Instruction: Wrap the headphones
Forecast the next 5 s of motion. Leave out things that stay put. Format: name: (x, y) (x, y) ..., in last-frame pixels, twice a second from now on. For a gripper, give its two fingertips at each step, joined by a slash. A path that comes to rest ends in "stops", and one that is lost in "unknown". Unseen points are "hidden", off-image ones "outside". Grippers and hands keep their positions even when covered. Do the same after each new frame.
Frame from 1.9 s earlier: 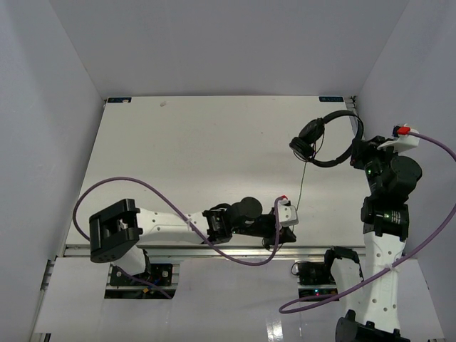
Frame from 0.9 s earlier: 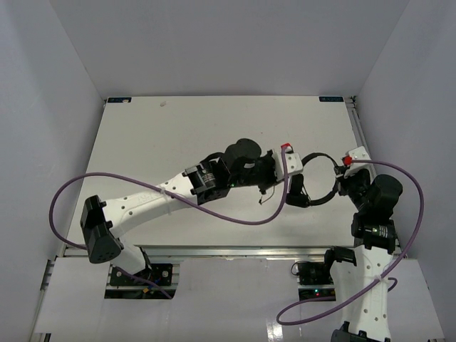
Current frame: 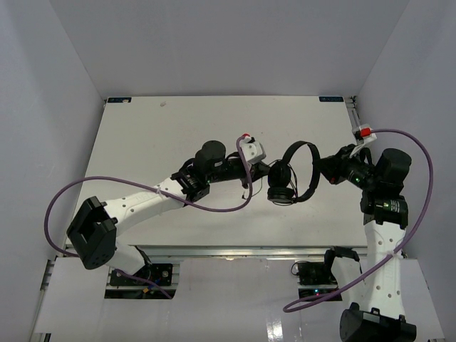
black wired headphones: (292, 175) (293, 161) (295, 151) (296, 147) (296, 147) (296, 149) (296, 150) (296, 149) (298, 147) (303, 146) (303, 151)
robot's left gripper: (272, 171)/(272, 171) (276, 169)/(278, 178) (278, 176)/(281, 189) (261, 170)/(267, 183) (289, 174)/(295, 187) (278, 185)/(284, 200) (267, 173)/(278, 192) (285, 174)/(287, 177) (282, 190)/(282, 190) (286, 192)/(286, 192) (296, 197)/(296, 197)
robot's right gripper: (314, 160)/(314, 160) (313, 149)/(313, 149) (316, 138)/(316, 138) (316, 137)/(316, 136) (316, 137)/(317, 137) (316, 137)/(316, 137) (316, 139)/(316, 139) (316, 139)/(316, 139) (322, 136)/(322, 136) (329, 141)/(329, 141) (329, 145)/(329, 145)

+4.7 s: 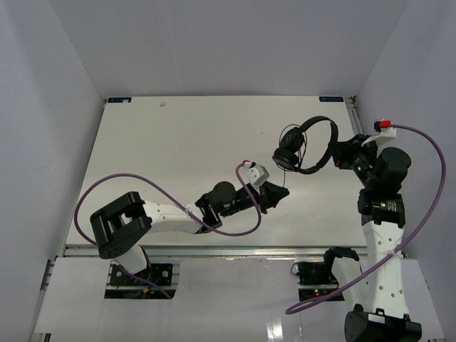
black wired headphones: (304, 146) (303, 155) (296, 175) (286, 187) (280, 193) (278, 199) (275, 204) (270, 196) stops
robot's left gripper: (289, 192)/(289, 192) (298, 199)/(298, 199) (300, 201)/(300, 201) (290, 202)/(290, 202) (280, 200)/(280, 201) (277, 191)/(278, 195) (273, 187)/(276, 196) (268, 178)/(272, 188) (263, 166)/(271, 181) (221, 171)/(237, 187) (203, 191)/(217, 210)
robot's right gripper: (330, 142)/(330, 142) (329, 147)/(329, 147) (320, 161)/(320, 161) (308, 169)/(308, 169) (298, 176)/(298, 176) (294, 180)/(294, 180) (292, 185)/(292, 184) (286, 183)/(286, 182) (274, 179)/(290, 172) (290, 167)/(310, 158) (302, 170)/(325, 163)

